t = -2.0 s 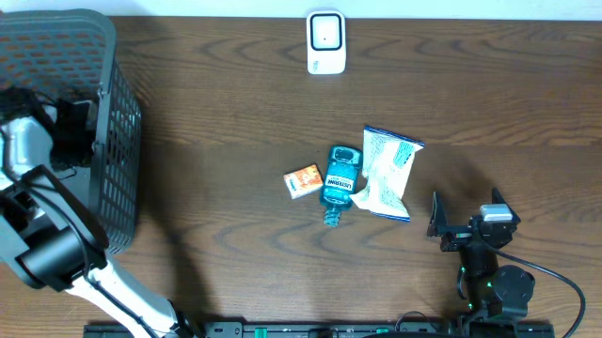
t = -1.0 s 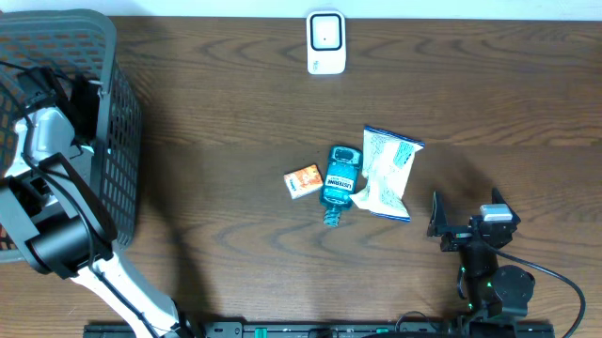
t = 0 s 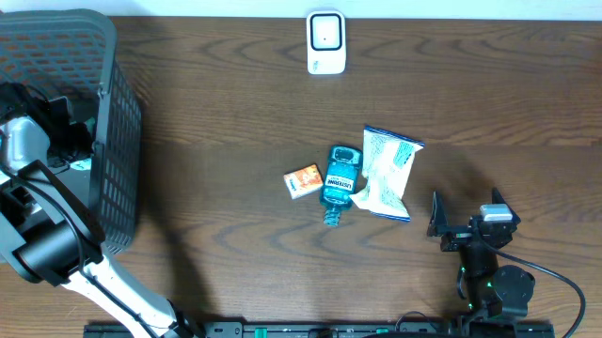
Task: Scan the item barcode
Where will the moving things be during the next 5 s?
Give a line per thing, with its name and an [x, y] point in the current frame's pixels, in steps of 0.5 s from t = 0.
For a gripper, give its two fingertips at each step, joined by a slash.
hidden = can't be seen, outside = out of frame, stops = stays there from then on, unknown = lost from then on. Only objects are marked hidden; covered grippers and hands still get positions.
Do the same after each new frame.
teal wrapped packet: [83, 144] [60, 128] [33, 75] [165, 116] [239, 147] [280, 157] [297, 145] [300, 154] stops
left gripper: [81, 129]/[84, 153] [57, 114]/[65, 137] [28, 77]/[47, 97] [158, 107]/[170, 135] [239, 134]/[242, 161] [285, 142]/[281, 168] [303, 132]/[295, 159] [305, 143]/[298, 166] [276, 122]/[319, 143] [212, 37]/[290, 62] [179, 31]/[256, 72]

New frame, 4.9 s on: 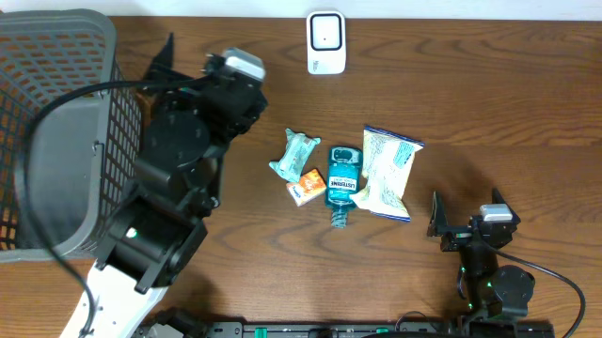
left gripper: [171, 35]/[250, 71] [191, 23]/[264, 71] [132, 35]/[217, 66] [86, 78]/[181, 105] [31, 170]/[149, 180] [28, 281]/[155, 279] outside outside outside [72, 228]/[162, 231] [103, 220]/[180, 221]
right gripper: [435, 192]/[495, 188] [435, 192]/[495, 188] [435, 192]/[495, 188] [435, 192]/[495, 188] [435, 192]/[495, 188] [435, 191]/[493, 188] [427, 194]/[477, 189] [412, 205]/[445, 191] [425, 200]/[464, 201] [429, 195]/[456, 198] [407, 186]/[433, 193]

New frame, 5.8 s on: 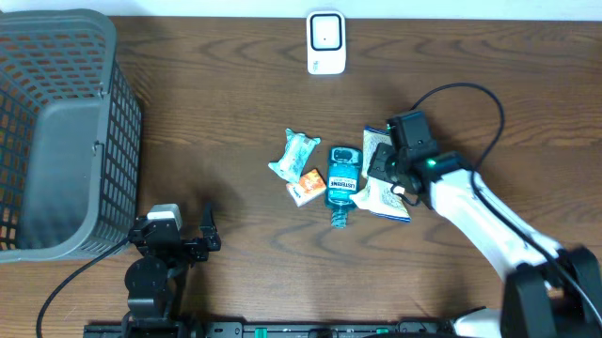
white snack bag with blue edges: [387, 174] [388, 182] [401, 196] [401, 199] [398, 199] [395, 199] [394, 199] [394, 199] [395, 199] [400, 201] [405, 202]
right gripper: [372, 171]/[397, 184] [375, 181]/[396, 190] [392, 186]/[409, 194] [387, 191]/[405, 199] [376, 195]/[397, 206] [364, 200]/[389, 212] [372, 201]/[397, 219] [385, 200]/[408, 225] [396, 200]/[417, 228] [400, 201]/[416, 214] [404, 202]/[415, 200]

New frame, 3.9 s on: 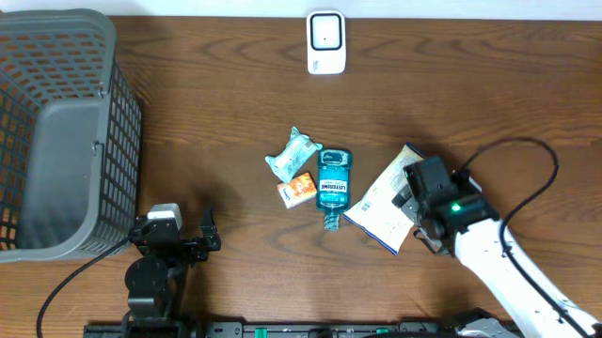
white snack bag with blue edges: [394, 199] [399, 200] [404, 202] [415, 186] [427, 166] [439, 146] [393, 88] [346, 28] [314, 23] [298, 16] [301, 15]
right gripper: [395, 200]/[418, 231] [399, 201]/[416, 217] [404, 202]/[415, 203] [416, 182]/[425, 182] [430, 157]/[438, 160] [444, 132]/[451, 138] [388, 70]/[396, 75] [332, 5]/[339, 8] [300, 1]/[305, 3] [281, 0]/[286, 1] [284, 2]/[289, 3]

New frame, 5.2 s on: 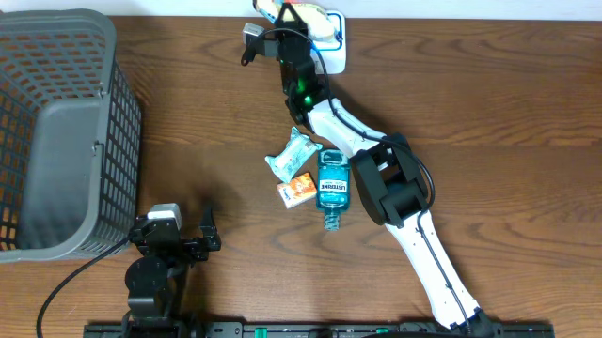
white snack bag with blue edges: [301, 15] [348, 11] [486, 78] [580, 139] [594, 188] stops
right gripper: [285, 4]/[290, 5] outside outside [583, 113]/[592, 117] outside [469, 94]/[506, 129] [336, 122]/[393, 126] [325, 153]/[381, 156] [319, 179]/[369, 180] [324, 183]/[363, 182] [319, 184]/[354, 182]

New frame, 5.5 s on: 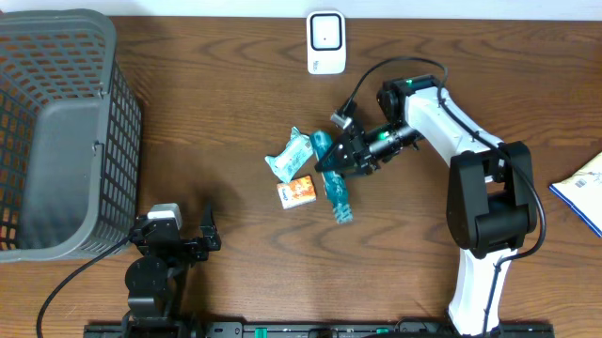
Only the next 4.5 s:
blue mouthwash bottle: [331, 175] [321, 159] [336, 157] [352, 155] [378, 152] [420, 146] [462, 140] [434, 134] [405, 129] [398, 125]
right gripper: [317, 167]/[337, 173] [311, 153]/[325, 156] [326, 146]/[342, 158] [340, 139]/[359, 160] [361, 142]/[385, 154] [392, 159]/[423, 134] [423, 177]/[461, 115] [412, 163]/[431, 109] [401, 150]/[401, 104] [401, 145]/[392, 100]

